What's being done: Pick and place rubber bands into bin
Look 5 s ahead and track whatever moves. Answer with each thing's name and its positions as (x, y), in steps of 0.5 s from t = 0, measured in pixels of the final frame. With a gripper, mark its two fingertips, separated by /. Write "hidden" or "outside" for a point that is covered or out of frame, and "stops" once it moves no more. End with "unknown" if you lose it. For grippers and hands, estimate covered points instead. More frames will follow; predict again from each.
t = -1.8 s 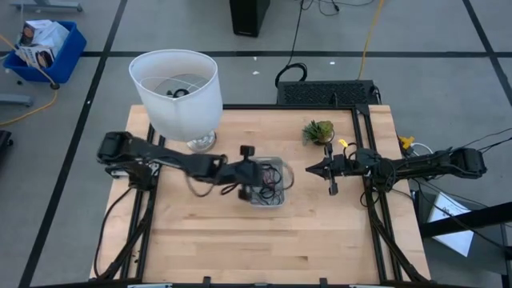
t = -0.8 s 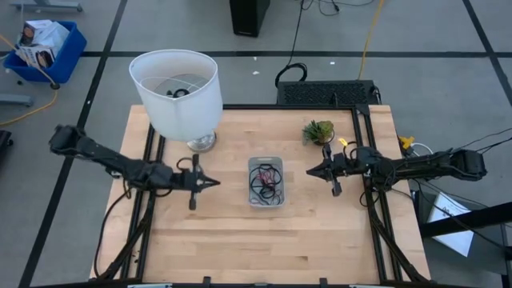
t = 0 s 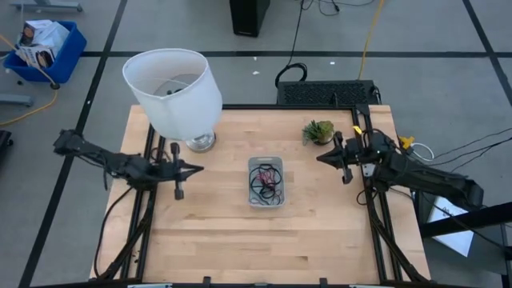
robot's left gripper: (205, 167)/(205, 168) (203, 175)/(203, 175) (203, 178)/(203, 178) (204, 179)/(204, 179) (205, 178)/(205, 178) (205, 175)/(205, 176) stops
robot's right gripper: (318, 156)/(318, 156) (316, 170)/(316, 170) (318, 181)/(318, 181) (317, 179)/(317, 179) (316, 170)/(316, 170) stops

